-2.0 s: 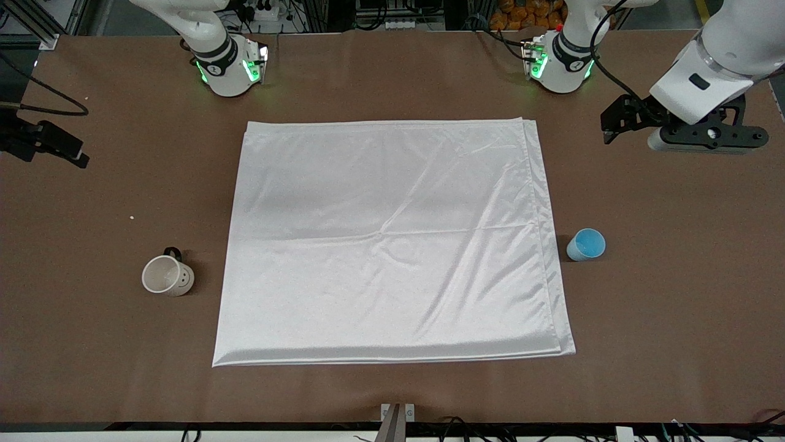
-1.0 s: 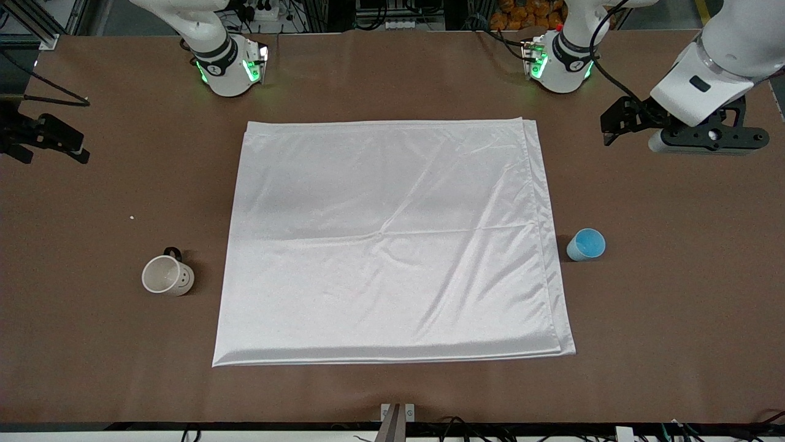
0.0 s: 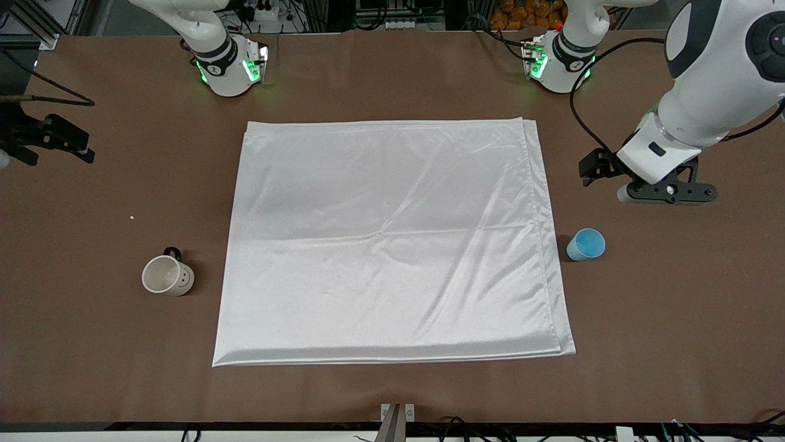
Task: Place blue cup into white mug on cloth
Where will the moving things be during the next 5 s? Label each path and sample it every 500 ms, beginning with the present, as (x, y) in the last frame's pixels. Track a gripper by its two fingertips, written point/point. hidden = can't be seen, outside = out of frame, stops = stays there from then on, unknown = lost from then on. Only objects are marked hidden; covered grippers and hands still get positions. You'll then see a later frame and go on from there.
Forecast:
white mug with black handle: (168, 274) (168, 274) (168, 274) (168, 274) (168, 274) (168, 274) (168, 274) (168, 274) (168, 276) (181, 281) (238, 273)
robot's left gripper: (586, 183)/(633, 185) (572, 206)/(613, 207) (561, 224)/(598, 225) (551, 233)/(587, 234) (557, 240)/(592, 241) (552, 243)/(586, 244) (550, 242)/(583, 243) (553, 245)/(583, 246) (565, 247)/(572, 247) stops
robot's right gripper: (39, 161)/(91, 158) (37, 160)/(89, 158) (47, 170)/(96, 169) (73, 179)/(118, 178) (108, 207)/(146, 206) (130, 227)/(166, 226) (145, 244)/(178, 243) (156, 252)/(185, 251) (169, 256)/(178, 256) (171, 262)/(178, 261) (238, 251)/(246, 251)

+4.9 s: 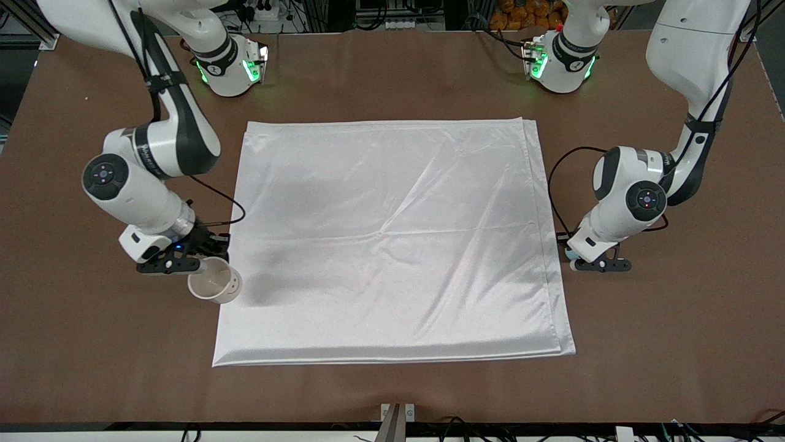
white mug with black handle: (215, 279) (303, 259) (381, 242) (415, 238) (423, 241) stops
blue cup: (584, 247) (585, 248) (596, 247) (619, 226) (630, 206) (595, 199) (560, 192) (515, 187) (462, 201) (430, 214) (426, 227)
robot's left gripper: (569, 248)/(571, 248) (571, 250)/(572, 250) (584, 245)/(586, 245) (607, 224)/(609, 224) (617, 203)/(619, 203) (617, 199)/(619, 199) (578, 190)/(580, 190) (496, 178)/(498, 179) (446, 196)/(447, 197) (416, 207)/(418, 208) (412, 220)/(413, 221)
robot's right gripper: (215, 256)/(222, 255) (302, 234)/(309, 234) (378, 217)/(386, 217) (409, 216)/(416, 215) (415, 220)/(425, 218) (390, 224)/(425, 221) (300, 202)/(344, 202) (173, 185)/(222, 184) (64, 186)/(117, 185) (51, 185)/(103, 183) (52, 185)/(104, 182)

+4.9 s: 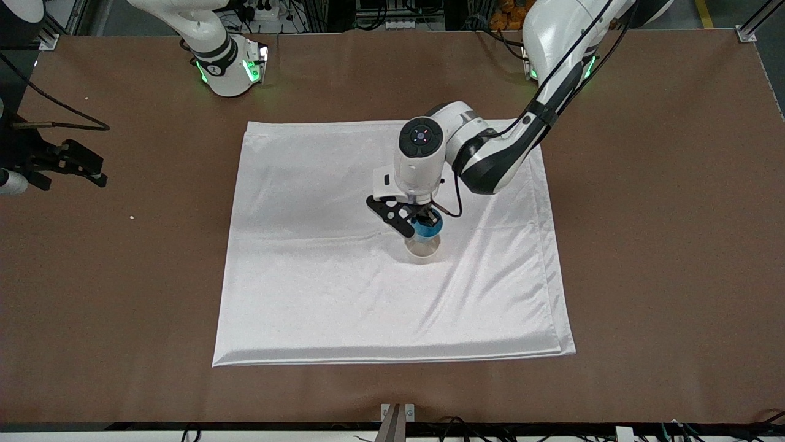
blue cup: (427, 225) (423, 235) stops
robot's left gripper: (413, 219)/(414, 219) (413, 226)/(414, 227) (409, 226)/(416, 232) (398, 222)/(424, 243) (431, 203)/(467, 223) (480, 148)/(527, 162) (539, 125)/(590, 133) (573, 138)/(624, 145) (597, 145)/(648, 149) (609, 152)/(660, 155) (613, 157)/(664, 160)

